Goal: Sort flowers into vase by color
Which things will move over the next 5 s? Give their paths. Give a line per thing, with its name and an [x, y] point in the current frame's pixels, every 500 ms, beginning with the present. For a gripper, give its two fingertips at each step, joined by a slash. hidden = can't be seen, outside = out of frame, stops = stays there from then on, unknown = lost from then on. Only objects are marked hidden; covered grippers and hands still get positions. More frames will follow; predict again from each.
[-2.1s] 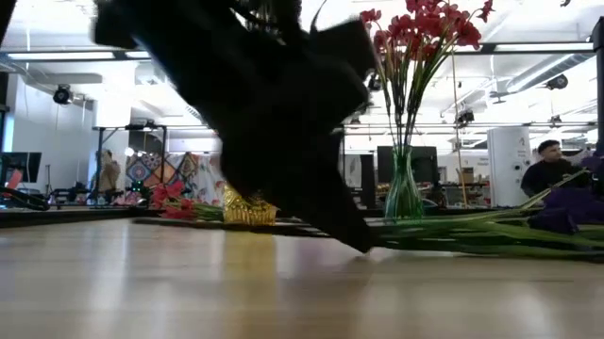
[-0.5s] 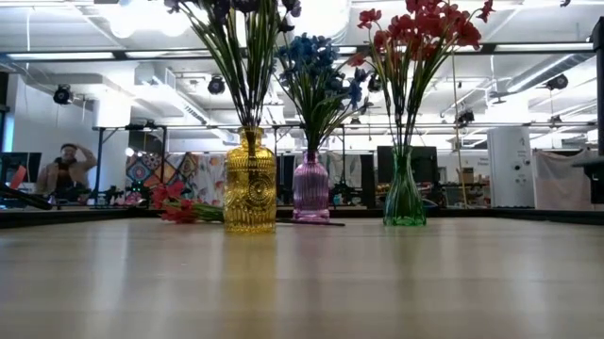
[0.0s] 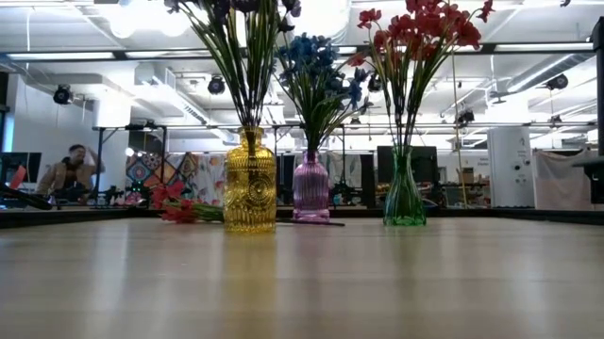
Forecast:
purple flower bunch: hidden hidden hidden hidden [414, 19] [412, 38] [369, 48] [360, 43] [360, 43] [362, 45] [371, 53]
robot's left gripper: outside outside outside outside outside [151, 82]/[127, 58] [180, 127]/[177, 126] [178, 95]/[193, 84] [184, 113]/[202, 98] [186, 121]/[210, 102] [193, 145]/[216, 140]

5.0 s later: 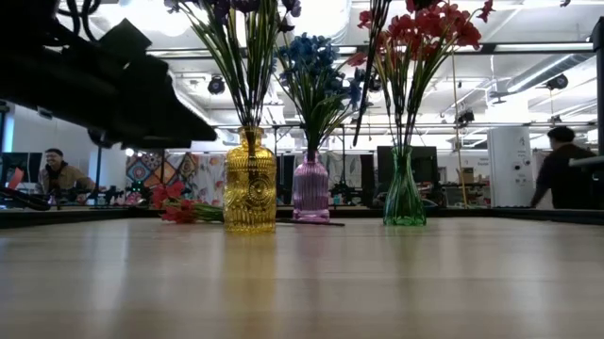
purple flower bunch: [371, 53] [364, 57] [354, 55] [341, 49] [326, 37] [307, 37] [295, 44] [283, 53] [270, 52] [262, 54] [259, 55]
robot's left gripper: [193, 145]/[216, 140] [214, 167]/[239, 164] [227, 185]/[251, 187] [235, 195]/[258, 200] [240, 194]/[264, 198] [243, 195]/[263, 197] stops
robot's right gripper: outside [343, 1]/[343, 1] outside [314, 24]/[314, 24] [309, 1]/[309, 1] outside outside outside [249, 16]/[249, 16] [243, 37]/[243, 37] [241, 31]/[241, 31]

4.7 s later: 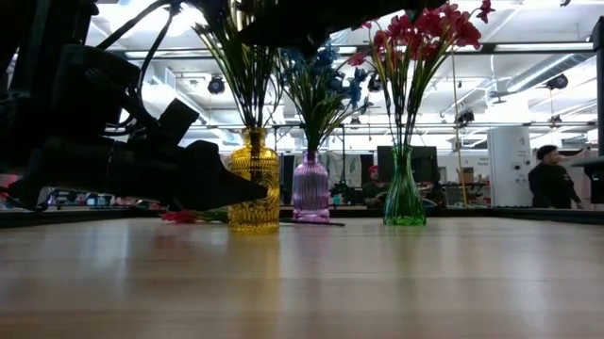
robot's right gripper: [242, 41]/[242, 42] [240, 21]/[240, 21] [240, 24]/[243, 31] [257, 25]/[262, 37] [263, 30]/[266, 36] [262, 30]/[263, 31] [257, 52]/[257, 52] [251, 74]/[251, 74] [252, 75]/[252, 75] [250, 70]/[255, 76] [256, 66]/[263, 76]

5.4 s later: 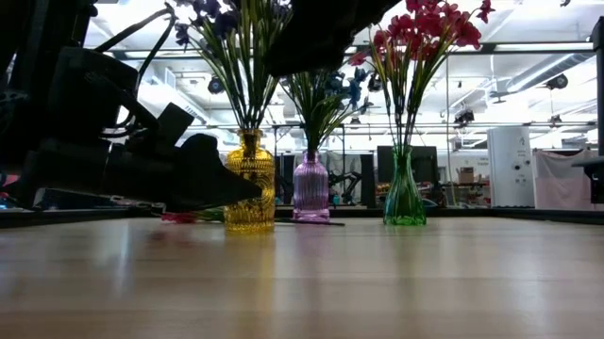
robot's left gripper: [240, 201]/[260, 197] [236, 195]/[255, 186] [225, 187]/[241, 176] [203, 167]/[209, 148] [193, 160]/[197, 145] [191, 166]/[194, 174] [184, 168]/[187, 186] [191, 184]/[187, 196] [188, 187]/[181, 202] [170, 186]/[162, 198] [165, 157]/[159, 162]
robot's right gripper: [266, 61]/[272, 72] [279, 49]/[284, 62] [300, 17]/[302, 34] outside/[322, 19] outside/[326, 10] outside/[329, 10] outside/[330, 11] outside/[329, 11] outside/[329, 12] outside/[334, 12] outside/[361, 4]

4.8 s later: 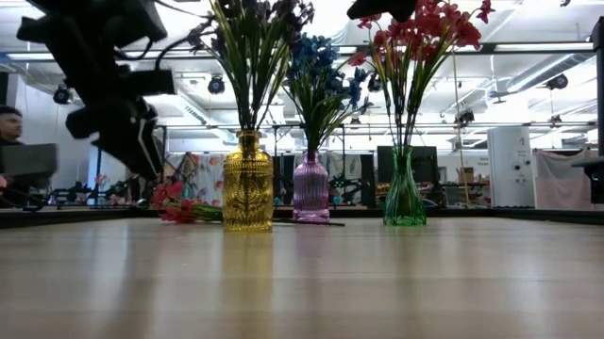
robot's left gripper: [161, 172]/[153, 180] [169, 125]/[166, 128] [168, 81]/[171, 85] [185, 79]/[190, 82] [207, 96]/[210, 96] [216, 129]/[215, 128] [223, 173]/[222, 172] [224, 211]/[219, 211] [225, 220]/[221, 222] [221, 222]/[220, 223] [214, 218]/[214, 218]
robot's right gripper: outside/[349, 14] outside outside outside outside outside outside outside stops

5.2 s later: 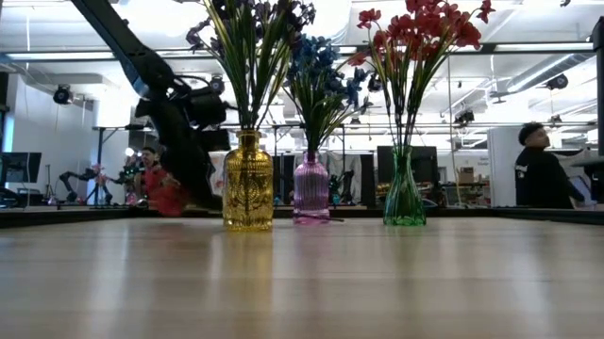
red flower bunch: [200, 198] [185, 178] [166, 157] [145, 148] [126, 117] [131, 57] [136, 26] [140, 1] hidden hidden hidden
robot's left gripper: [214, 209]/[213, 209] [202, 189]/[202, 188] [183, 169]/[183, 169] [165, 163]/[166, 162] [153, 140]/[154, 140] [158, 78]/[159, 79] [175, 28]/[176, 28] outside outside outside outside

